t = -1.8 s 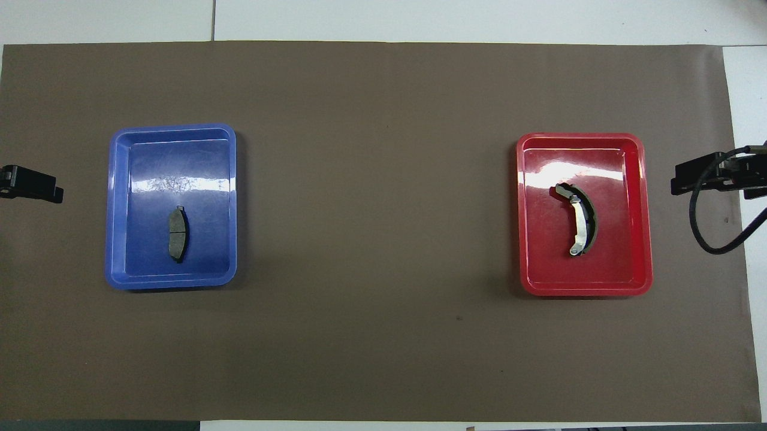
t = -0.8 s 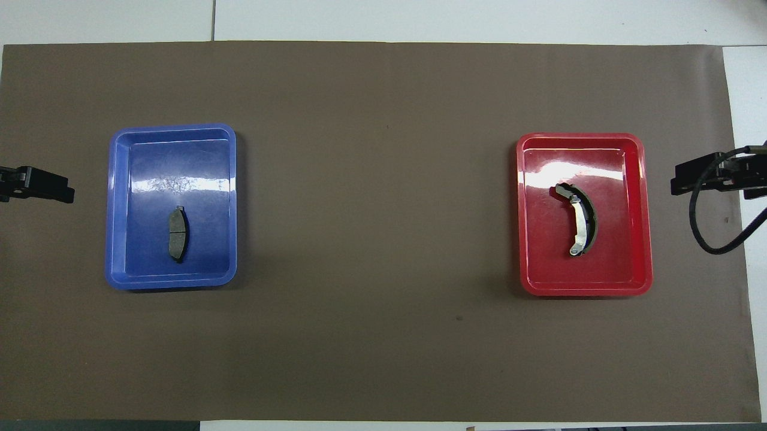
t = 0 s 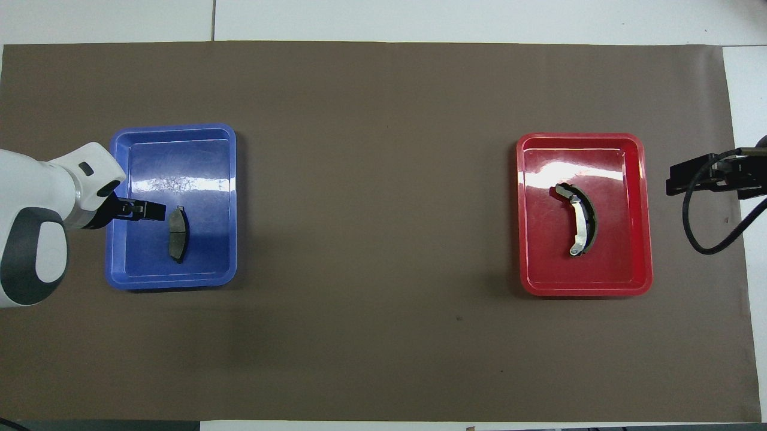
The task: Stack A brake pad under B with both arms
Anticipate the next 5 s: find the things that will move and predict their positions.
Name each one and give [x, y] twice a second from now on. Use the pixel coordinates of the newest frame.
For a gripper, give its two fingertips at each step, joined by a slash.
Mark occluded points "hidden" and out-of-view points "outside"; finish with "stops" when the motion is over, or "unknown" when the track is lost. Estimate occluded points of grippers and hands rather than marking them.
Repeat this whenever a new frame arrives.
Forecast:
small dark grey brake pad: [177, 235] [177, 235] [177, 235] [171, 225] [259, 222] hidden hidden [358, 230] [358, 230] [358, 230] hidden
curved black and silver brake shoe: [579, 219] [579, 219] [579, 219] [579, 219] [579, 219] [579, 215] [579, 209] [553, 203] [468, 208] [383, 216] hidden
robot's left gripper: [154, 211]/[107, 209] [182, 224]/[142, 223] [184, 240]/[158, 240] [175, 233]/[157, 232] [253, 220]/[234, 220] [358, 239]/[340, 239] [373, 234]/[336, 234] [313, 210]/[268, 213] [188, 200]/[136, 200] [80, 201]/[18, 203] [52, 196]/outside
robot's right gripper: [742, 190]/[673, 187] [671, 193]/[617, 194] [611, 203]/[568, 209] [606, 209]/[564, 216] [599, 211]/[566, 216] [590, 211]/[571, 214] [594, 203]/[575, 205] [574, 192]/[554, 194] [482, 208]/[461, 210] [398, 211]/[379, 213] [376, 218]/[357, 221]

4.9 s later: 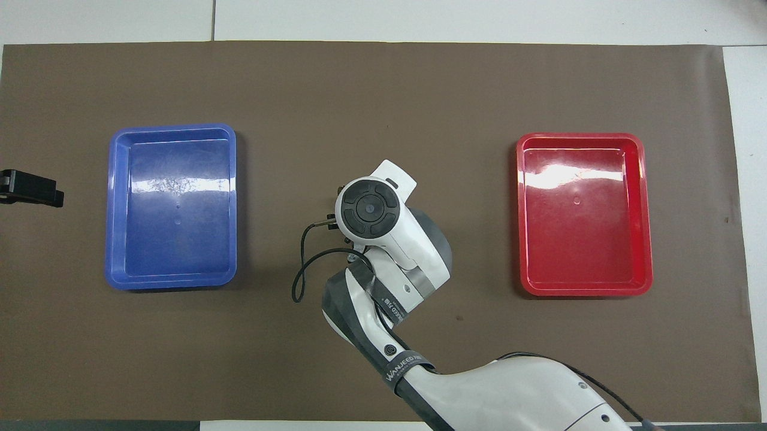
robot's left gripper: [51, 197]/outside [56, 202]/outside [37, 206]/outside stops
robot's right gripper: [375, 217]/[356, 219] [378, 222]/[359, 224] [377, 226]/[358, 228] [377, 226]/[359, 228] [378, 226]/[358, 228] [397, 215]/[354, 217] [519, 172]/[469, 164] [643, 173]/[587, 166] [709, 185]/[647, 178] [759, 195]/[685, 186] [755, 194]/[682, 185]

